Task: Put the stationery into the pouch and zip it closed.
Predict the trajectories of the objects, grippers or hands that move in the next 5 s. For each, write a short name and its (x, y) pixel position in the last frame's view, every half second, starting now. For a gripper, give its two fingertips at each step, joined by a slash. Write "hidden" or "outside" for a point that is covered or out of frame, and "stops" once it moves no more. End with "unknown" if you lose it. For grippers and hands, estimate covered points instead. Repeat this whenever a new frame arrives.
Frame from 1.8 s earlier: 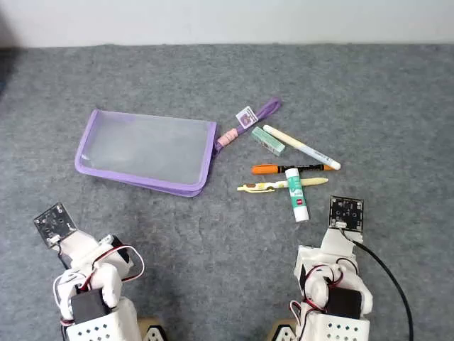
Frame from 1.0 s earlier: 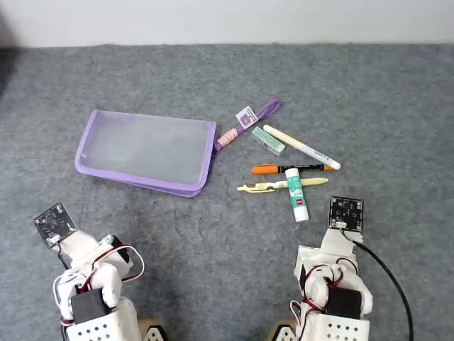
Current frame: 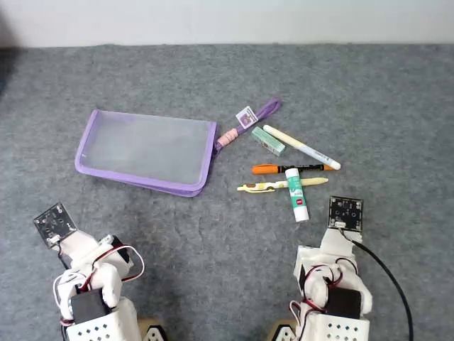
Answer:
translucent purple zipper pouch: (148, 151) (148, 151) (148, 151) (148, 151) (148, 151) (147, 151) (147, 151) (147, 151) (143, 158) (142, 163) (154, 178)
mint green eraser: (268, 141) (268, 141) (268, 141) (268, 141) hidden (269, 142) (270, 143) (271, 144) (272, 154) (272, 159) (272, 159)
right gripper: (326, 249)/(332, 249) (319, 229)/(330, 229) (301, 197)/(315, 191) (267, 162)/(280, 145) (240, 152)/(249, 132) (230, 147)/(236, 130) (228, 144)/(232, 133) (227, 142)/(229, 134) (224, 147)/(226, 140) (223, 151)/(225, 144) (236, 175)/(238, 168)

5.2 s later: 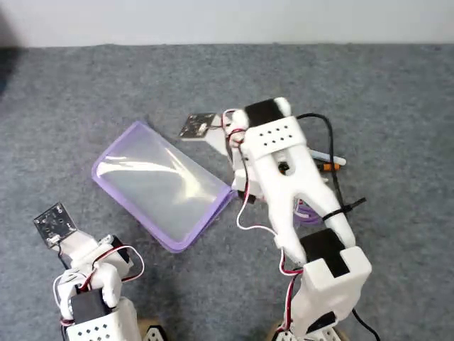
translucent purple zipper pouch: (162, 188) (182, 164) (202, 140) (189, 142) (164, 161) (158, 172) (167, 174) (168, 172) (167, 171) stops
left gripper: (85, 246)/(91, 242) (85, 246)/(91, 242) (85, 246)/(91, 242) (85, 246)/(91, 242) (85, 246)/(91, 242) (79, 231)/(93, 226) (69, 207)/(97, 199) (92, 210)/(128, 208) (114, 208)/(150, 211) (121, 203)/(156, 206) (120, 199)/(153, 201)
right gripper: (244, 190)/(247, 183) (245, 157)/(248, 149) (247, 123)/(250, 115) (209, 142)/(213, 134) (175, 180)/(179, 173) (171, 195)/(175, 188) (180, 191)/(184, 184) (178, 187)/(182, 180) stops

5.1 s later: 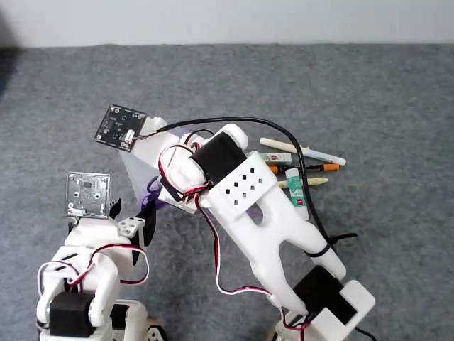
translucent purple zipper pouch: (167, 168) (164, 162) (163, 151) (168, 156) (161, 163) (153, 170) (155, 179) (157, 183) stops
left gripper: (120, 198)/(152, 200) (111, 194)/(133, 194) (117, 185)/(136, 186) (131, 188)/(139, 189) (113, 191)/(118, 191) (101, 202)/(106, 201) (99, 203)/(103, 202) (108, 206)/(112, 206) (117, 208)/(122, 209) stops
right gripper: (177, 186)/(181, 179) (175, 187)/(178, 180) (169, 192)/(173, 185) (179, 189)/(182, 181) (209, 168)/(214, 161) (232, 153)/(237, 147) (256, 169)/(274, 155) (276, 181)/(298, 170) (281, 192)/(303, 183) (283, 197)/(304, 189) (284, 191)/(306, 184)

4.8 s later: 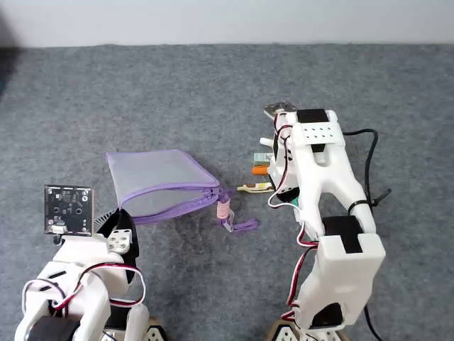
translucent purple zipper pouch: (159, 185) (159, 185) (159, 185) (159, 185) (159, 185) (159, 184) (161, 179) (164, 175) (165, 175) (166, 195) (165, 224)
green and white glue stick: (297, 195) (297, 195) (293, 197) (296, 196) (292, 192) (252, 182) (201, 156) (180, 148) (178, 155) (151, 160) (149, 175)
yellow patterned pen: (282, 185) (282, 185) (279, 187) (277, 191) (278, 195) (278, 195) (278, 195) hidden (278, 195) stops
left gripper: (117, 208)/(122, 209) (117, 208)/(122, 209) (117, 208)/(122, 209) (117, 208)/(122, 209) (117, 208)/(122, 208) (116, 204)/(121, 204) (123, 193)/(128, 193) (131, 185)/(137, 185) (132, 184)/(138, 184) (132, 182)/(138, 182) (129, 182)/(138, 182)
right gripper: (283, 200)/(304, 191) (286, 179)/(308, 174) (284, 190)/(302, 186) (288, 192)/(303, 188) (284, 186)/(300, 182) (243, 175)/(263, 170) (193, 145)/(219, 140) (170, 141)/(194, 135) (164, 153)/(191, 142) (188, 153)/(207, 146) (264, 176)/(287, 171)

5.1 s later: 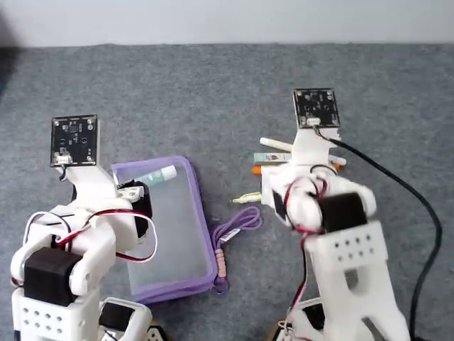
translucent purple zipper pouch: (165, 229) (165, 229) (165, 229) (165, 229) (165, 229) (157, 212) (156, 174) (156, 168) (156, 162) (156, 163) (154, 169)
green and white glue stick: (150, 179) (150, 179) (150, 179) (150, 179) (150, 178) (152, 164) (152, 135) (150, 130) (150, 127) (150, 129) (154, 139)
left gripper: (128, 183)/(138, 182) (89, 198)/(115, 195) (82, 207)/(110, 203) (77, 207)/(106, 203) (65, 210)/(94, 203) (65, 210)/(94, 203) (75, 211)/(106, 206) (96, 208)/(135, 205) (97, 198)/(134, 195) (97, 184)/(128, 180) (111, 182)/(123, 181)
right gripper: (282, 182)/(306, 178) (250, 225)/(271, 214) (217, 271)/(234, 254) (201, 294)/(211, 274) (206, 285)/(210, 278) (192, 270)/(195, 264) (179, 218)/(183, 213) (179, 204)/(183, 200) (182, 190)/(185, 186) (182, 188)/(185, 184) (177, 194)/(181, 190)

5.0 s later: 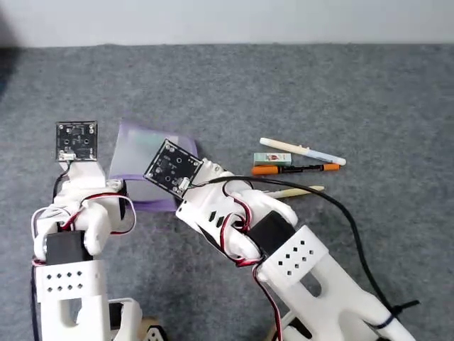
translucent purple zipper pouch: (154, 169) (165, 176) (190, 197) (189, 188) (186, 188) (182, 187) (181, 187) (181, 187) (181, 187) (186, 187) (190, 186)
green and white glue stick: (154, 139) (168, 174) hidden (183, 178) stops
yellow patterned pen: (278, 195) (278, 195) hidden (278, 195) (278, 195) (278, 195) (278, 188) (278, 180) (277, 171) (247, 147) (216, 123)
left gripper: (111, 182)/(123, 181) (127, 190)/(133, 190) (144, 187)/(149, 188) (142, 179)/(147, 180) (138, 179)/(143, 179) (134, 178)/(138, 178) (133, 178)/(138, 178) (133, 178)/(138, 178) (133, 178)/(138, 178) (138, 178)/(143, 179) (143, 178)/(148, 179)
right gripper: (177, 194)/(181, 190) (182, 162)/(186, 158) (207, 154)/(236, 142) (248, 176)/(281, 160) (251, 188)/(276, 170) (255, 199)/(271, 181) (260, 191)/(271, 177) (265, 179)/(274, 170) (270, 167)/(276, 163) (239, 144)/(249, 138) (207, 121)/(222, 114)

